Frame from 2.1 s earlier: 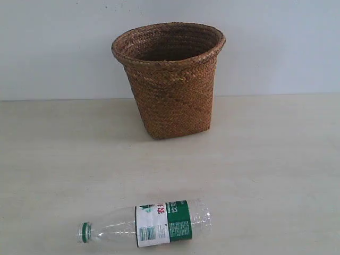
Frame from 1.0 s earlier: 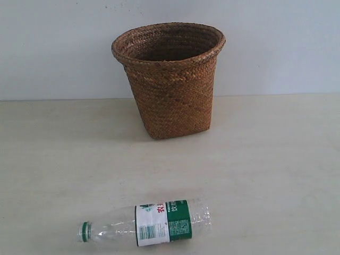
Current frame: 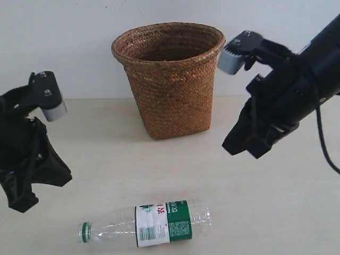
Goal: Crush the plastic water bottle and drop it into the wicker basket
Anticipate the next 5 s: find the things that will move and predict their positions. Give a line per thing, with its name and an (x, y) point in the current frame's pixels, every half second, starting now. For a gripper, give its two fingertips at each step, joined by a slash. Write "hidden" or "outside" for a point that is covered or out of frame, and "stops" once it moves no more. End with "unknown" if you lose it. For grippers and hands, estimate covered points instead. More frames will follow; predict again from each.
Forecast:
clear plastic water bottle: (147, 225) (147, 225) (147, 225) (147, 224) (147, 224) (147, 223) (147, 224) (148, 222) (148, 218) (148, 215) (148, 207)
robot's left gripper: (66, 176)/(67, 179) (77, 205)/(78, 210) (84, 213)/outside (97, 213)/(89, 252) (95, 228)/(91, 248) (95, 228)/(92, 248) (95, 229)/(92, 248) (96, 228)/(93, 248) (98, 228)/(98, 247) (94, 229)/(99, 244) (96, 220)/(100, 235)
robot's right gripper: (226, 149)/(226, 149) (196, 180)/(196, 180) (197, 182)/(197, 182) (197, 182)/(197, 182) (183, 184)/(184, 183) (155, 213)/(155, 213) (150, 210)/(150, 209) (156, 223)/(156, 223) (160, 231)/(160, 231) (158, 220)/(158, 220) (138, 194)/(139, 194)

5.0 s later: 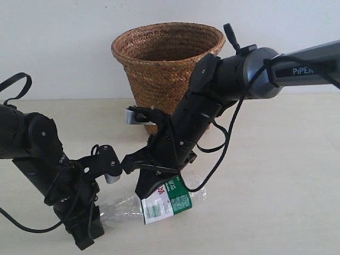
clear plastic water bottle: (148, 207) (148, 210) (147, 213) (148, 214) (151, 214) (153, 211) (155, 155) (157, 19) (178, 49) hidden hidden
robot's left gripper: (96, 220)/(100, 235) (97, 219)/(100, 235) (96, 218)/(99, 234) (96, 218)/(99, 234) (99, 219)/(102, 235) (99, 218)/(102, 235) (105, 187)/(105, 204) (112, 3)/(134, 27) (122, 23)/(131, 36) (26, 71)/(28, 72) outside
robot's right gripper: (138, 194)/(139, 194) (136, 204)/(136, 204) (136, 213)/(136, 213) (142, 215)/(142, 215) (146, 205)/(146, 205) (168, 148)/(168, 148) (285, 123)/(286, 123) (298, 124)/(298, 124) (280, 116)/(280, 116) outside outside

